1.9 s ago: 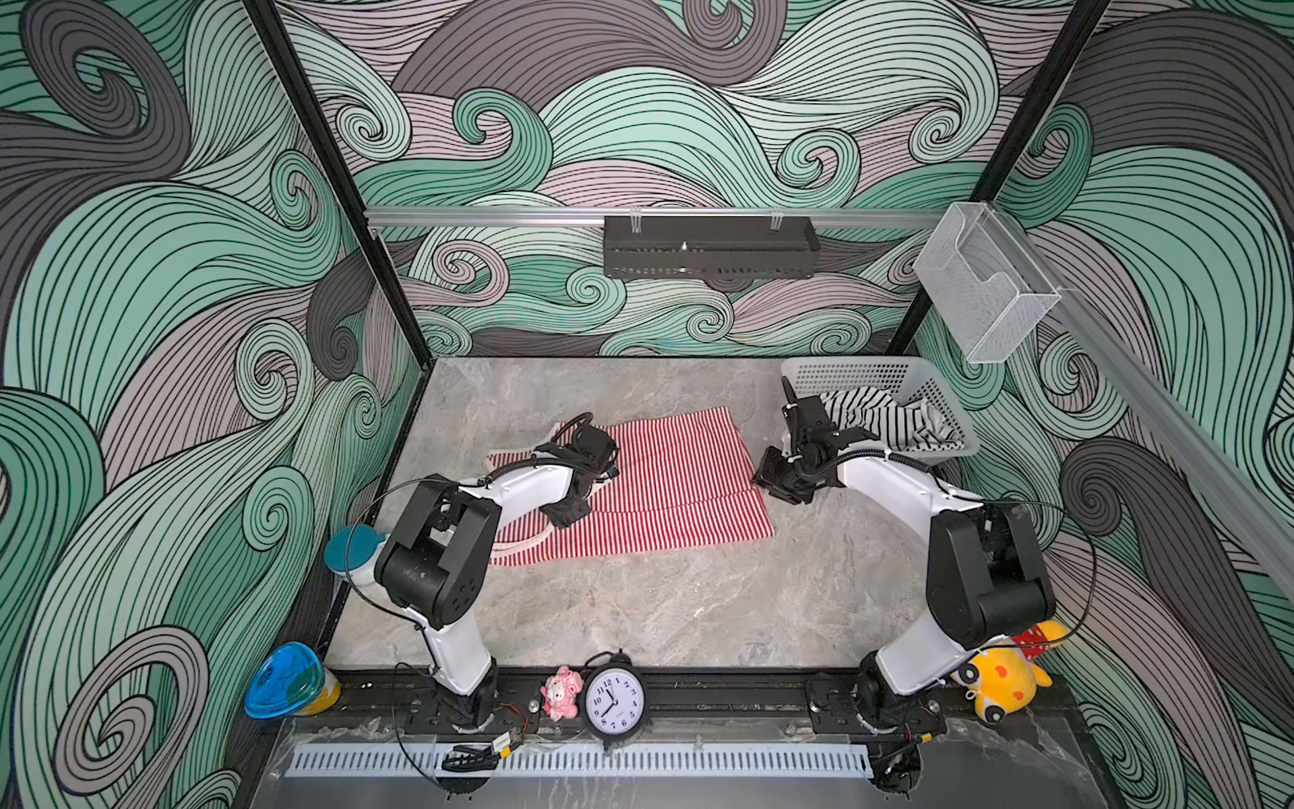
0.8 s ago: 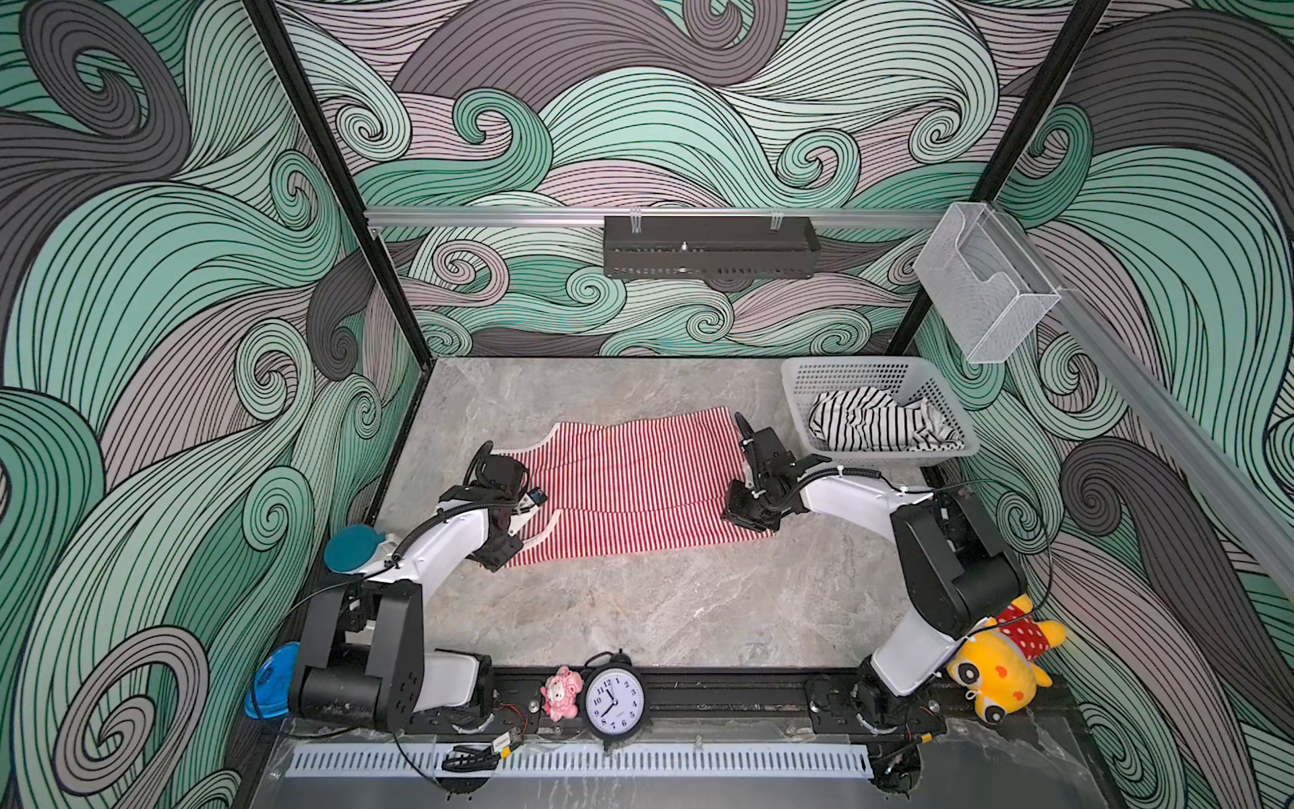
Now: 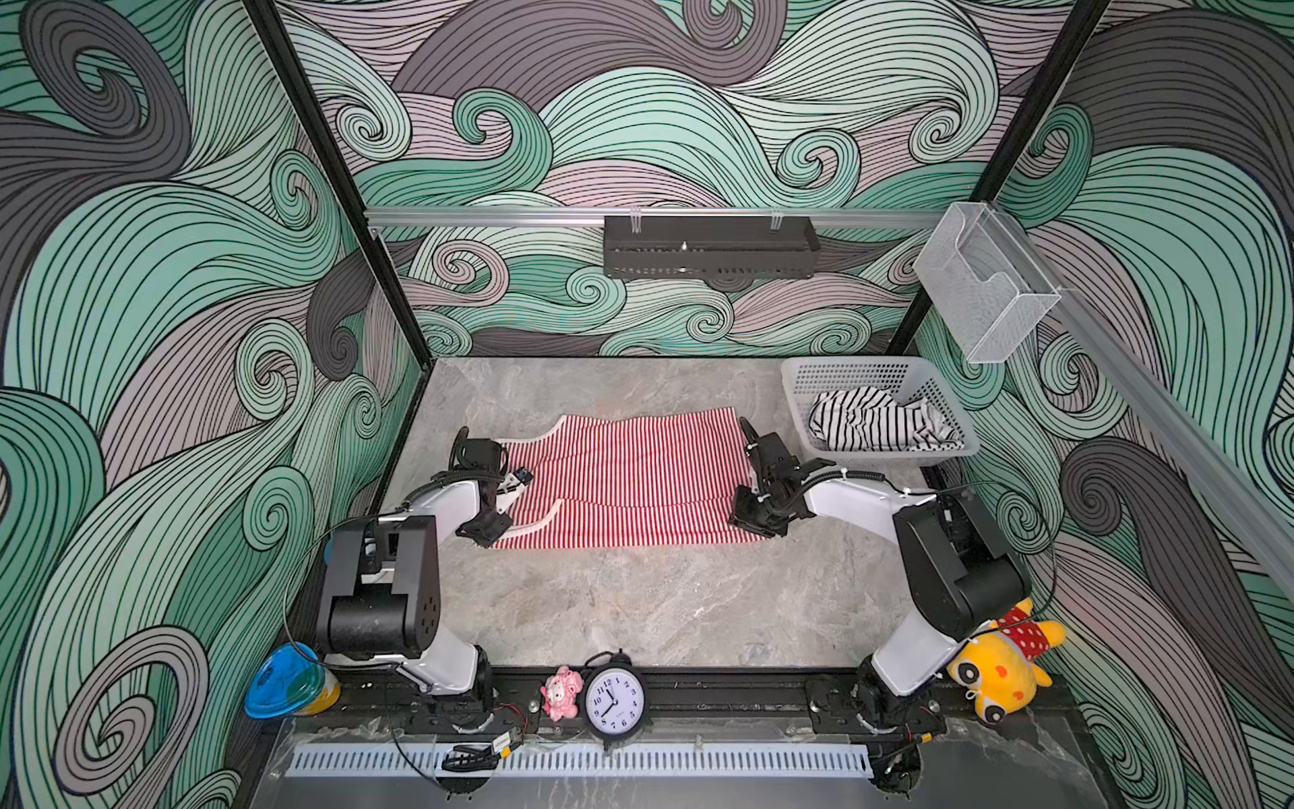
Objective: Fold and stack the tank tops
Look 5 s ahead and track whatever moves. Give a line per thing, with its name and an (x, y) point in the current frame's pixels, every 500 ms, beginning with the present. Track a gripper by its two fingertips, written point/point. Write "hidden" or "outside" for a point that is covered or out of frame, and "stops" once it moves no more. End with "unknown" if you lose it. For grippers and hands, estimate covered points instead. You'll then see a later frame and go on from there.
red and white striped tank top: (633, 483) (635, 502) (641, 506) (641, 506) (641, 506) (641, 506) (641, 506) (641, 510) (637, 540) stops
robot's left gripper: (476, 524)/(486, 534) (475, 531)/(487, 543) (489, 545)/(499, 556) (501, 569)/(506, 573) (501, 559)/(506, 565) (505, 549)/(511, 555) (496, 540)/(502, 545) (493, 548)/(499, 554) (482, 595)/(488, 601) (474, 580)/(483, 590) (512, 468)/(529, 480)
robot's right gripper: (731, 523)/(745, 528) (736, 553)/(753, 558) (741, 555)/(760, 560) (738, 542)/(757, 547) (737, 540)/(757, 545) (736, 539)/(755, 545) (734, 541)/(753, 546) (735, 552)/(755, 557) (736, 580)/(756, 585) (734, 593)/(766, 599) (737, 478)/(765, 486)

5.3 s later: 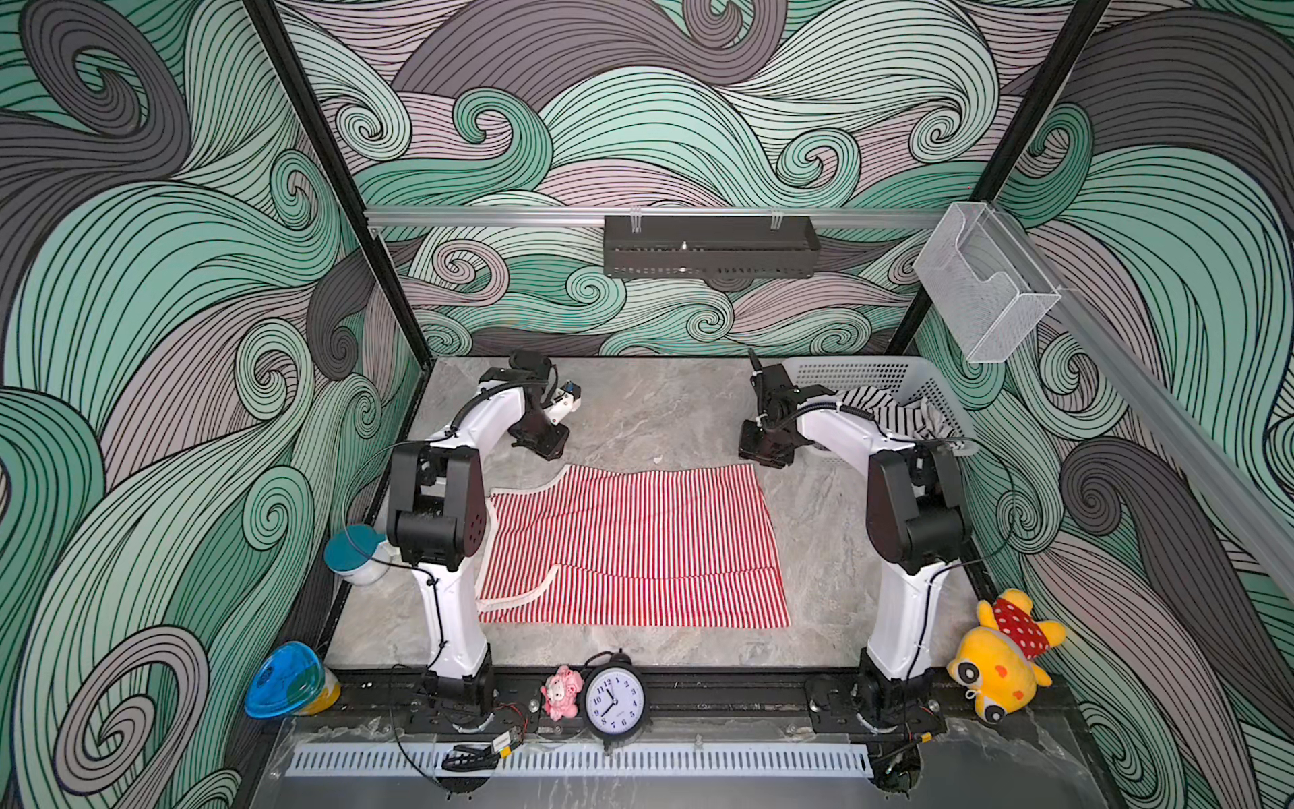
robot's left gripper: (545, 447)/(559, 455) (551, 449)/(565, 455) (553, 449)/(567, 455) (566, 460)/(579, 466) (567, 462)/(576, 466) (571, 469)/(571, 469) (566, 473)/(566, 473) (562, 488)/(562, 488) (557, 518)/(557, 518) (556, 542)/(556, 542) (551, 557)/(559, 562)
robot's right gripper: (741, 457)/(759, 462) (740, 464)/(755, 468) (745, 466)/(745, 466) (742, 465)/(742, 465) (743, 470)/(743, 470) (744, 469)/(744, 469) (752, 471)/(752, 471) (757, 489)/(757, 489) (764, 518)/(764, 518) (766, 541)/(766, 541) (758, 544)/(772, 547)

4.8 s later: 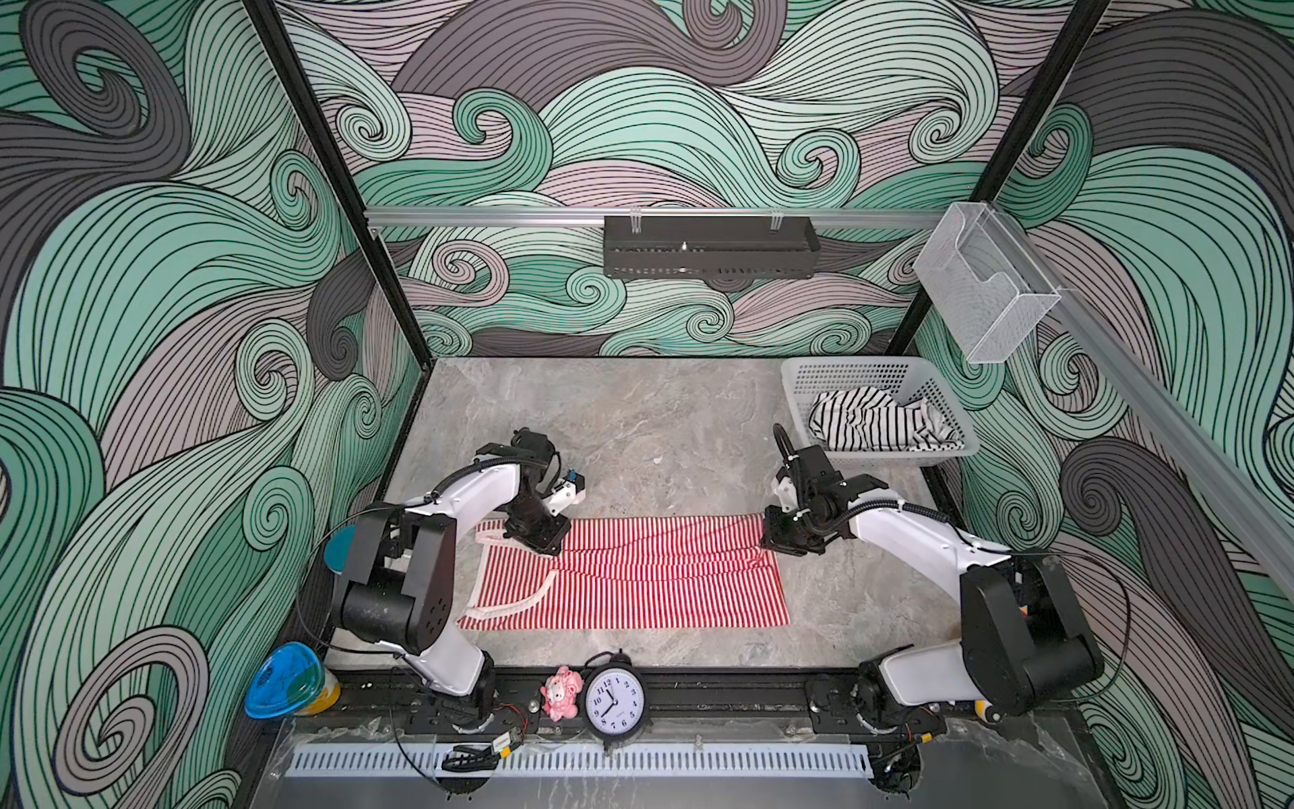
red and white striped tank top: (631, 574) (631, 574) (631, 575) (635, 567) (645, 534) (637, 514) (641, 515) (644, 516) (647, 519) (630, 522) (627, 522)
robot's left gripper: (555, 552)/(557, 553) (545, 553)/(556, 561) (557, 557)/(564, 562) (550, 555)/(558, 562) (580, 459)/(587, 466) (580, 424)/(590, 433) (572, 481)/(583, 491) (575, 504)/(584, 513) (570, 481)/(578, 491) (559, 459)/(568, 470) (546, 505)/(559, 518)
robot's right gripper: (761, 545)/(767, 546) (752, 535)/(765, 538) (742, 552)/(743, 552) (749, 572)/(749, 572) (742, 565)/(743, 565) (686, 585)/(694, 587) (705, 534)/(721, 538) (713, 555)/(725, 557) (694, 586)/(707, 588) (657, 609)/(673, 610) (645, 590)/(665, 592)

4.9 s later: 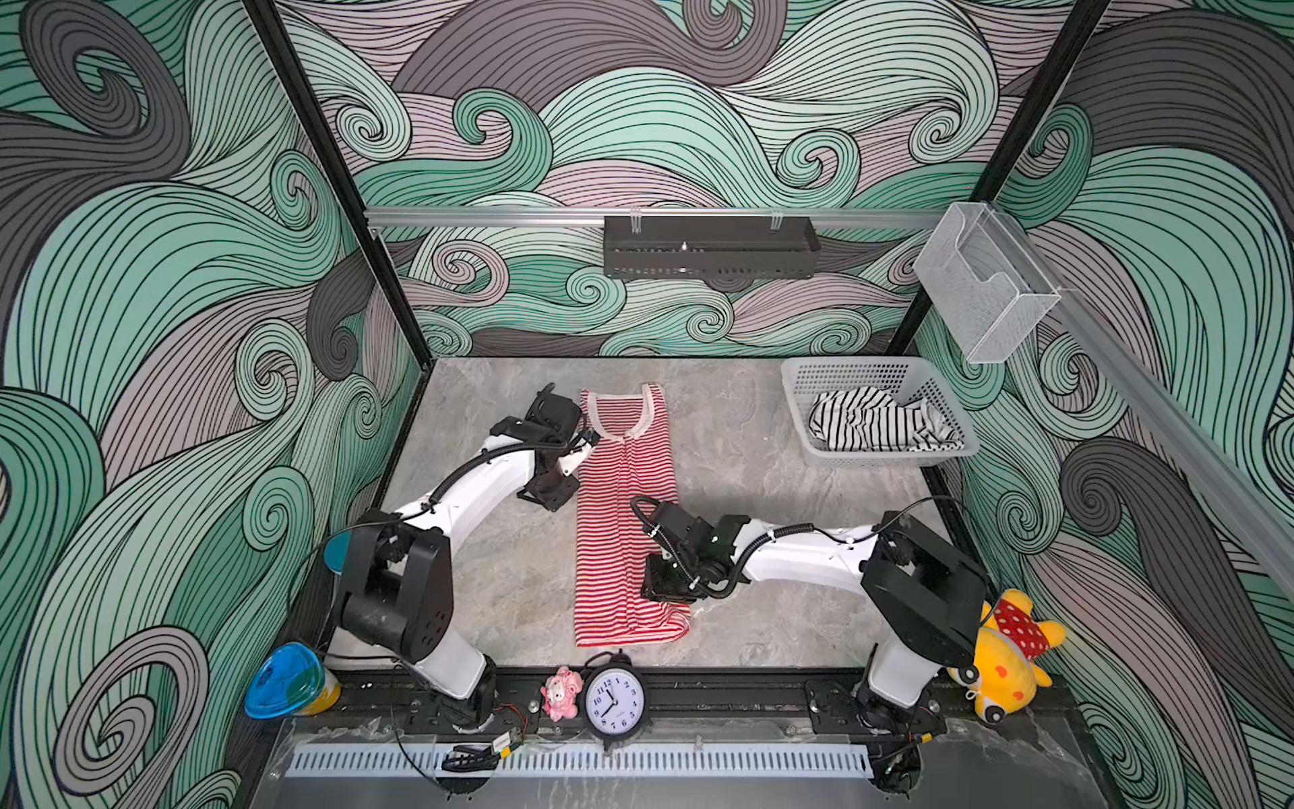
red and white striped tank top: (627, 522) (627, 522) (627, 522) (627, 522) (627, 522) (627, 522) (627, 520) (629, 513) (632, 506) (632, 494) (630, 475)
robot's left gripper: (546, 486)/(558, 498) (572, 554)/(583, 575) (587, 588)/(593, 612) (584, 602)/(588, 626) (582, 602)/(586, 627) (581, 604)/(585, 628) (584, 618)/(586, 644) (585, 619)/(587, 639) (599, 627)/(599, 627) (601, 559)/(601, 560) (593, 478)/(593, 478)
robot's right gripper: (643, 594)/(659, 596) (679, 606)/(701, 610) (683, 612)/(704, 620) (678, 624)/(700, 632) (672, 631)/(690, 636) (682, 635)/(682, 635) (682, 626)/(682, 626) (683, 616)/(683, 616) (691, 605)/(691, 605) (702, 535)/(702, 535) (675, 461)/(675, 461)

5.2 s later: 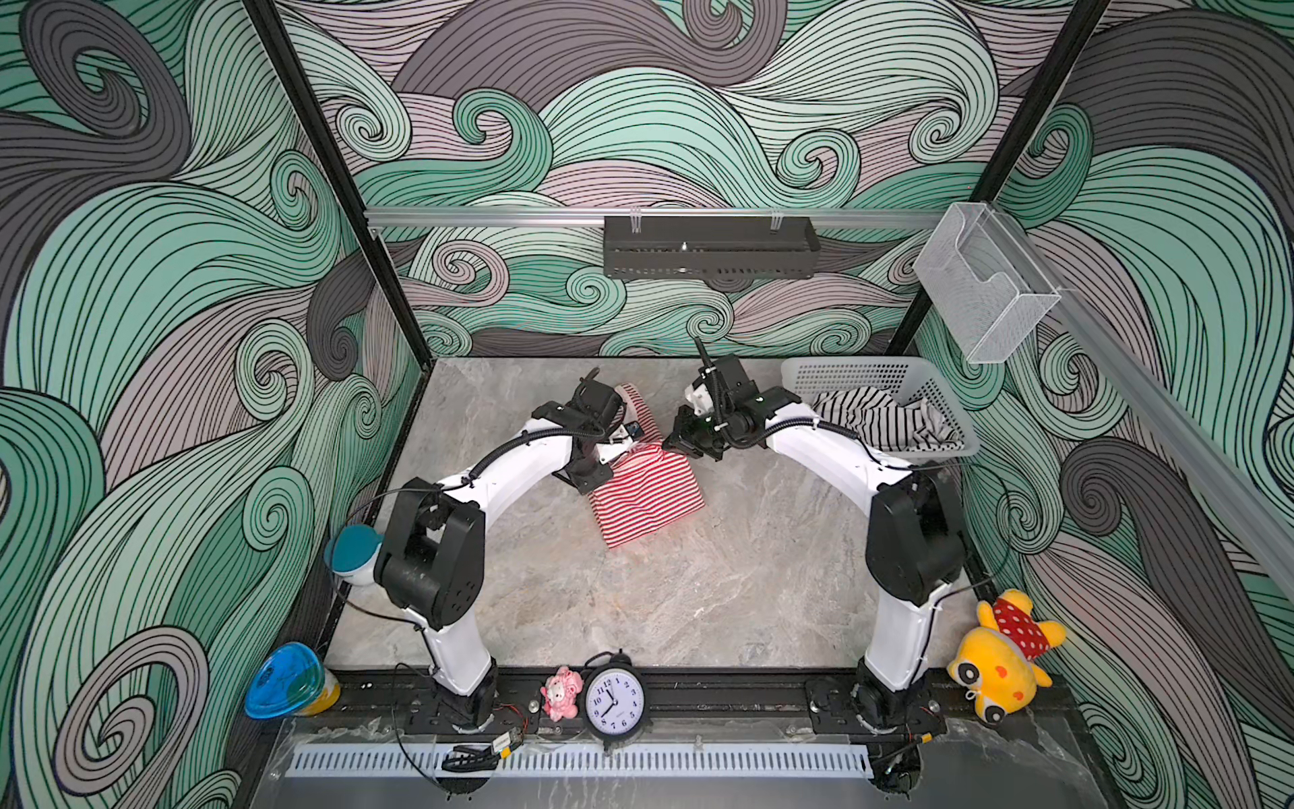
robot's left gripper: (587, 472)/(587, 473) (582, 468)/(583, 469) (573, 445)/(581, 454) (612, 484)/(614, 486) (631, 469)/(633, 470) (624, 451)/(625, 452) (618, 453)/(619, 454) (606, 453)/(609, 457) (582, 434)/(589, 441) (584, 472)/(594, 484) (581, 494)/(591, 507)
robot's right gripper: (665, 446)/(665, 446) (661, 455)/(661, 455) (655, 443)/(667, 452) (661, 490)/(665, 492) (671, 504)/(674, 505) (660, 506)/(663, 508) (659, 507)/(663, 509) (664, 519)/(671, 523) (686, 483)/(703, 495) (691, 508)/(705, 521) (685, 500)/(694, 511)

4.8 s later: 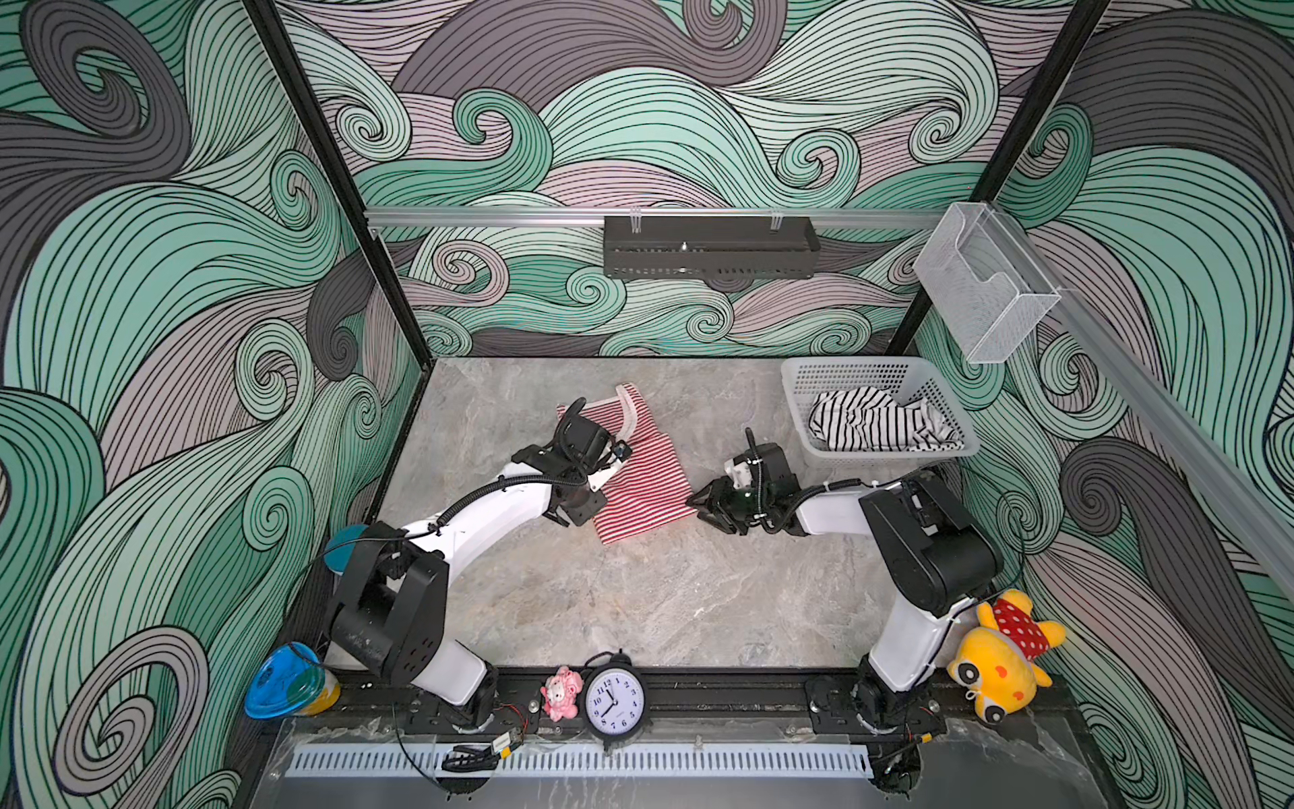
red and white striped tank top: (629, 465) (629, 465) (629, 465) (630, 465) (631, 465) (631, 465) (634, 472) (642, 488) (660, 513) (669, 508) (661, 483)
robot's left gripper: (578, 490)/(589, 502) (580, 509)/(591, 523) (599, 527)/(607, 542) (603, 531)/(611, 548) (607, 533)/(613, 548) (608, 542)/(609, 546) (612, 545)/(612, 545) (627, 569)/(627, 569) (658, 590)/(658, 590) (667, 564)/(667, 565) (628, 479)/(628, 479)
robot's right gripper: (688, 503)/(698, 515) (689, 507)/(691, 510) (690, 509)/(690, 509) (693, 513)/(693, 513) (693, 513)/(693, 513) (693, 513)/(693, 513) (694, 509)/(694, 510) (699, 503)/(699, 503) (730, 516)/(730, 516) (722, 471)/(722, 471) (683, 424)/(684, 424)

